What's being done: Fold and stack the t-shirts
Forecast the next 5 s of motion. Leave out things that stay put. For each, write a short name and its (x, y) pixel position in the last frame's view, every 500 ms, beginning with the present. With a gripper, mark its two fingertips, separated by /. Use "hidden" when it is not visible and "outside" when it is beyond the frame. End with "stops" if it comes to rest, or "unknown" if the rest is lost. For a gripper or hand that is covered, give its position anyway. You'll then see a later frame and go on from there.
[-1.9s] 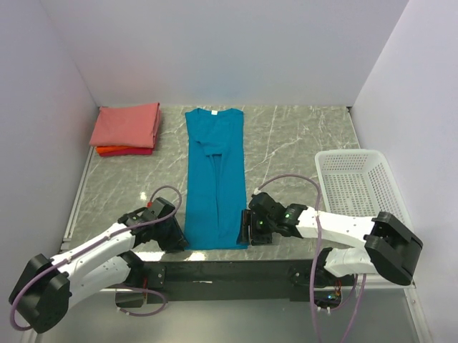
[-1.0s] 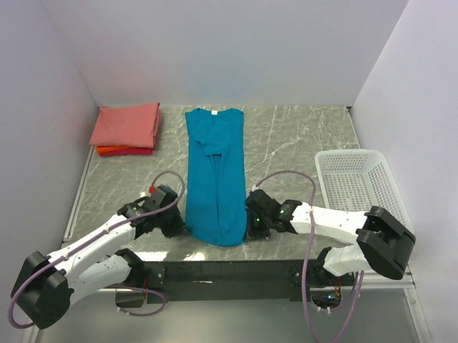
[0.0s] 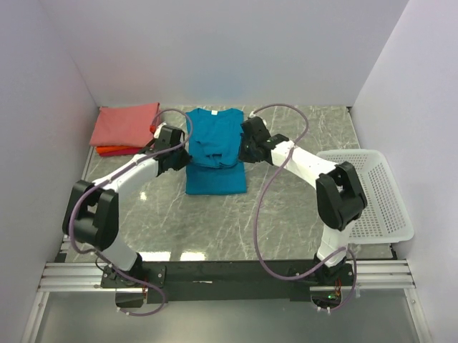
teal t-shirt: (215, 152) (215, 152) (215, 152) (215, 152) (215, 152) (214, 168) (217, 169) (219, 159) (220, 156) stops
robot's left gripper: (190, 161)/(190, 161) (185, 164)/(201, 154) (178, 182)/(197, 170) (185, 197)/(193, 191) (191, 193)/(191, 193) (185, 211)/(185, 211) (184, 198)/(184, 198) (187, 151)/(187, 151) (193, 134)/(193, 134) (191, 132)/(201, 126) (185, 150)/(203, 142)
robot's right gripper: (239, 159)/(239, 159) (234, 159)/(242, 160) (238, 175)/(248, 177) (239, 185)/(247, 187) (240, 191)/(244, 192) (241, 210)/(241, 210) (243, 204)/(243, 204) (249, 157)/(249, 157) (250, 146)/(250, 146) (247, 131)/(254, 134) (250, 145)/(263, 150)

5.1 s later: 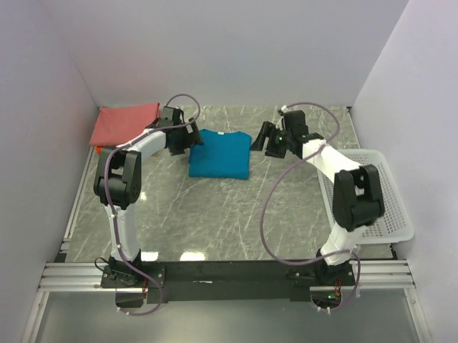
teal t-shirt: (220, 154) (220, 154) (215, 153) (187, 143) (164, 132) (154, 122) (152, 113) (144, 114) (134, 124) (131, 124) (129, 124)
robot's left gripper: (185, 152)/(203, 144) (195, 153)/(206, 150) (194, 148)/(194, 148) (166, 131)/(166, 131) (152, 116)/(152, 116) (149, 105)/(149, 105) (149, 95)/(149, 95) (132, 92)/(132, 92) (117, 109)/(117, 109) (109, 116)/(109, 116) (92, 112)/(114, 103)
robot's right gripper: (251, 148)/(265, 153) (259, 162)/(273, 166) (265, 167)/(280, 170) (269, 167)/(285, 170) (270, 167)/(286, 170) (270, 168)/(286, 171) (270, 168)/(286, 171) (270, 169)/(286, 172) (271, 170)/(287, 173) (272, 172)/(288, 175) (279, 164)/(296, 169)

